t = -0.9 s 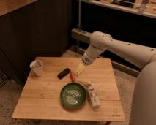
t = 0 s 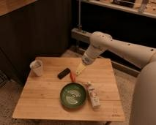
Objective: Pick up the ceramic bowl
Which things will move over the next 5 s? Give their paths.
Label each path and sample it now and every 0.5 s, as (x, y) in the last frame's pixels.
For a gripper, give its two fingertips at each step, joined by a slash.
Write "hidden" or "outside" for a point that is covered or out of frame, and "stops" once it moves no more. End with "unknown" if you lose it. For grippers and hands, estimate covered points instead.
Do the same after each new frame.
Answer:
robot's right gripper: (76, 74)/(82, 64) (76, 74)/(82, 64) (76, 77)/(83, 68) (77, 80)/(83, 70) (76, 84)/(83, 74) (76, 86)/(82, 77) (76, 87)/(82, 78) (75, 89)/(82, 79) (76, 90)/(82, 81) (76, 91)/(83, 82) (77, 91)/(82, 85)

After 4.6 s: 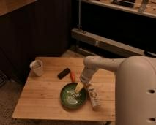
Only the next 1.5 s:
robot's right gripper: (76, 92)/(83, 83) (77, 91)/(81, 86) (79, 88)/(80, 87) (80, 84)/(81, 83)

